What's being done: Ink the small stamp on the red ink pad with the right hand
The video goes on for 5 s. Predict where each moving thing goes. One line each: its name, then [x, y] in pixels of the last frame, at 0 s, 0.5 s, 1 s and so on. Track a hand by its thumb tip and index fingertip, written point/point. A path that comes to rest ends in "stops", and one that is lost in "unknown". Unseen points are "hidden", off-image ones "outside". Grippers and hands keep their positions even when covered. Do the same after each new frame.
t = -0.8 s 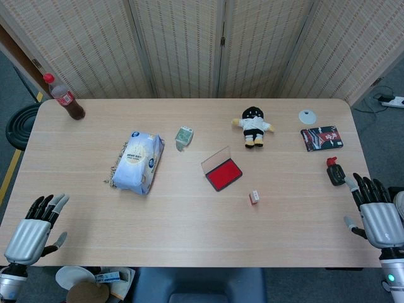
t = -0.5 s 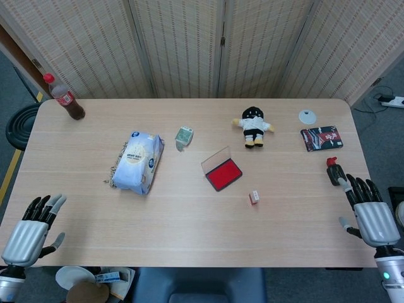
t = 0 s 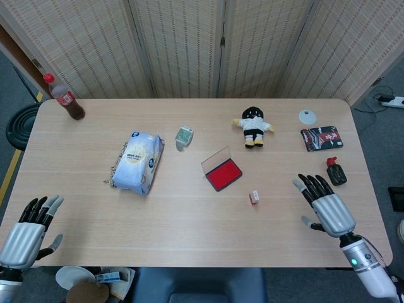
small white and red stamp: [254, 198] [254, 198] [254, 198] [254, 198] [254, 198] [254, 198] [254, 198] [253, 197] [248, 190] [238, 181] [229, 177]
left robot hand: [61, 235]/[62, 198] [59, 233]/[59, 196] [54, 233]/[53, 195] [53, 233]/[50, 195] [51, 234]/[49, 196] [50, 234]/[47, 196] [50, 235]/[47, 196] [49, 235]/[46, 197] [48, 235]/[45, 197] stops
right robot hand: [302, 217]/[294, 181] [279, 210]/[268, 183] [266, 205]/[255, 181] [264, 206]/[252, 183] [263, 206]/[253, 186] [261, 205]/[252, 188] [258, 203]/[251, 189] [256, 201]/[251, 189] [250, 195]/[246, 182] [241, 187]/[236, 173] [232, 183]/[228, 171]

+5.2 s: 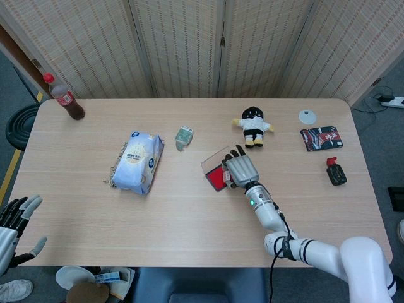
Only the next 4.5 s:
small white and red stamp: [226, 176] [223, 174] [223, 176] [228, 181] [244, 194] [247, 202] [245, 203] stops
right robot hand: [229, 182]/[224, 170] [225, 181]/[221, 168] [225, 182]/[221, 169] [231, 187]/[226, 174] [247, 200]/[242, 187] [250, 208]/[244, 194] [248, 208]/[243, 194] [249, 210]/[237, 186] [250, 212]/[233, 179] [286, 211]/[275, 173]

